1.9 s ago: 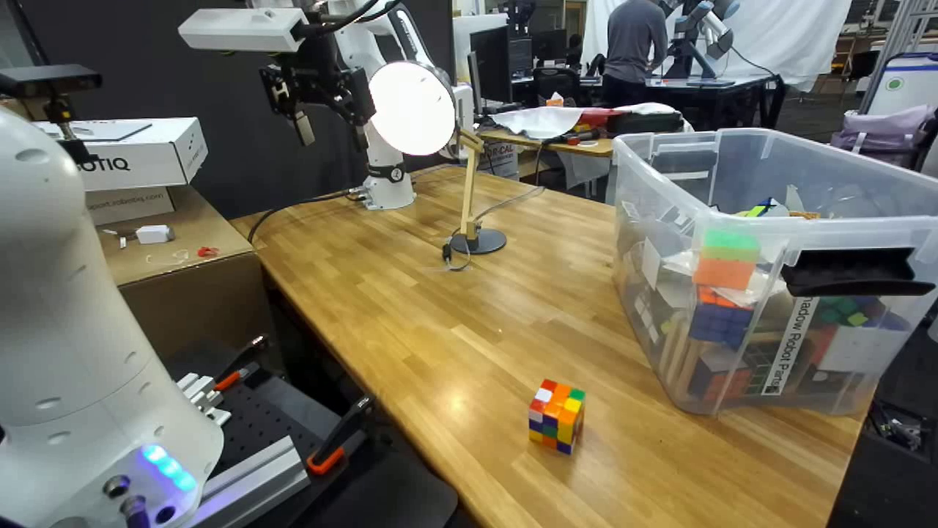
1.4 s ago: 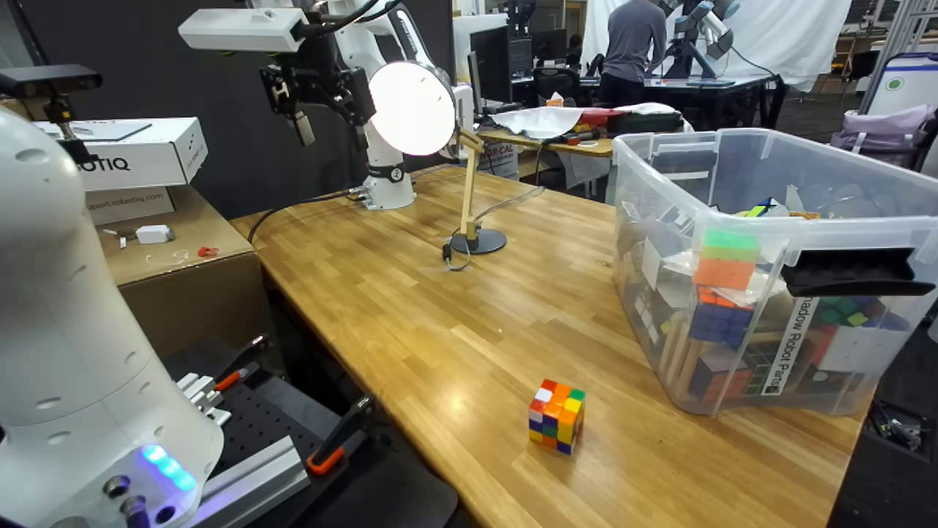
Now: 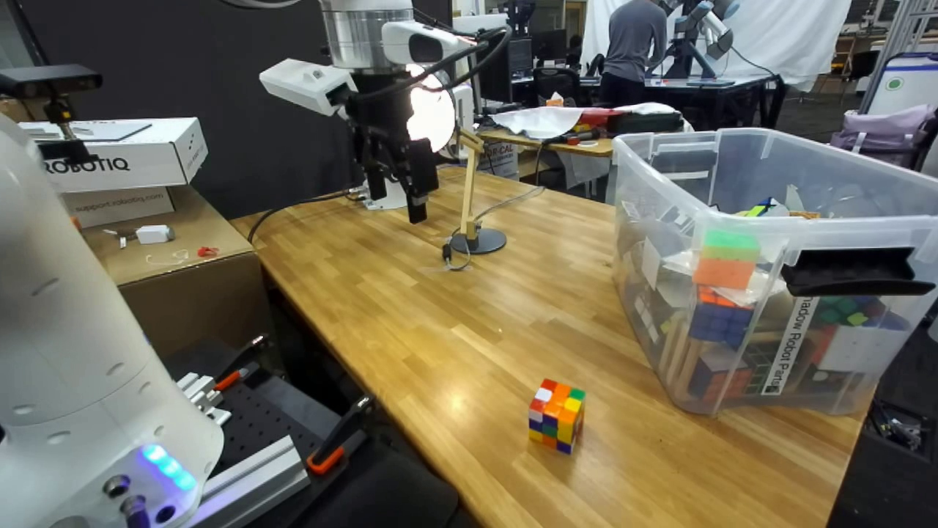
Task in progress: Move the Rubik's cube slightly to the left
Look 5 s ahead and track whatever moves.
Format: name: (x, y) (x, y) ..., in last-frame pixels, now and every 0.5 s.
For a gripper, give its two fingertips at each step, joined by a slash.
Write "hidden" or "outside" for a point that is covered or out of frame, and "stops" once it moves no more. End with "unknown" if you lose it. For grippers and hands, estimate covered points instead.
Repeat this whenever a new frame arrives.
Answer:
gripper: (420, 218)/(381, 198) (428, 226)/(394, 203) (427, 225)/(394, 202) (463, 255)/(435, 221) (502, 307)/(476, 261) (503, 306)/(476, 261) (540, 340)/(512, 290) (556, 384)/(538, 331) (560, 388)/(544, 335) (561, 390)/(546, 338) (567, 439)/(571, 387)

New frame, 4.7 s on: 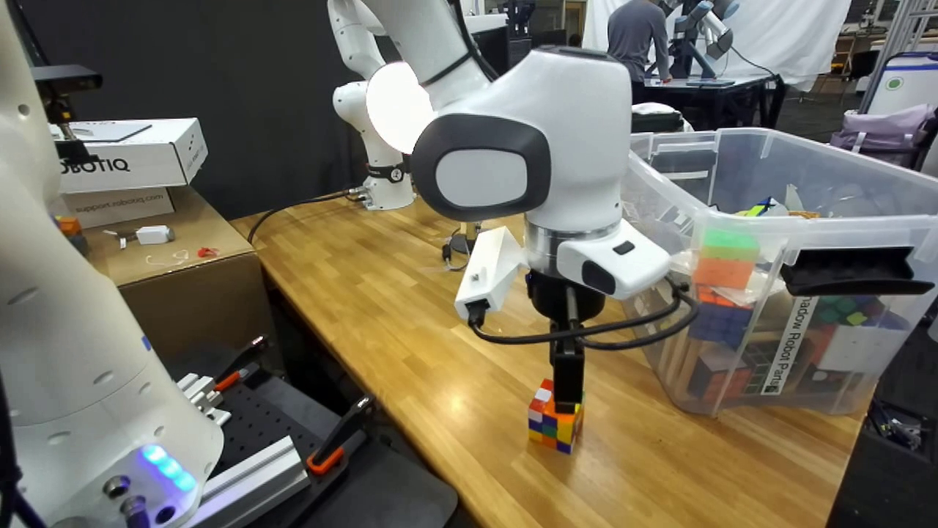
Rubik's cube: (557, 417) (557, 416) (557, 415) (557, 415) (558, 414) (561, 405) (554, 391) (537, 352) (511, 324) (491, 310) (489, 328)
gripper: (567, 411)/(562, 357) (569, 445)/(577, 397) (566, 438)/(578, 393) (560, 441)/(574, 397) (556, 439)/(569, 401) (567, 431)/(575, 401) (560, 425)/(559, 394) (548, 365)/(537, 342) (505, 311)/(493, 295) (500, 324)/(491, 308) (493, 346)/(490, 328)

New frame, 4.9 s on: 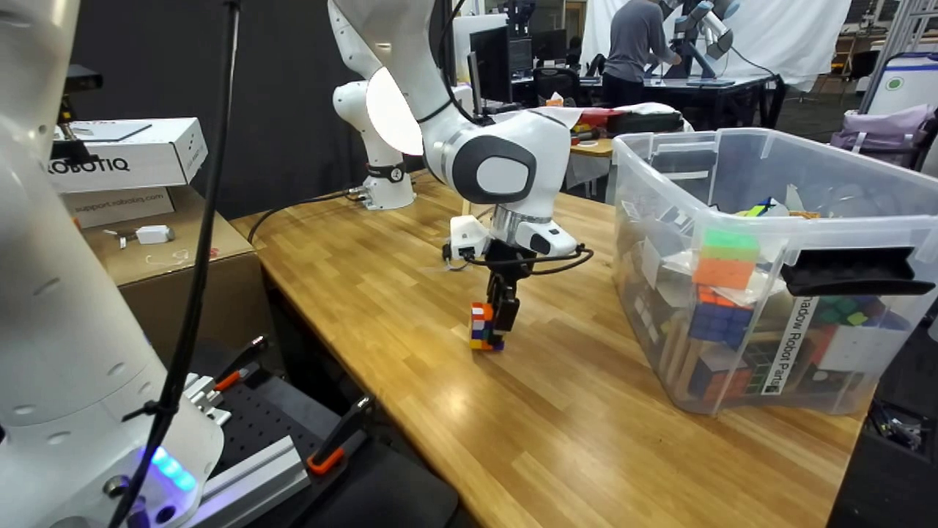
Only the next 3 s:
gripper: (494, 344)/(489, 326) (496, 347)/(494, 328) (499, 349)/(497, 330) (503, 349)/(498, 321) (513, 333)/(507, 306) (521, 305)/(513, 278) (521, 269)/(518, 239)

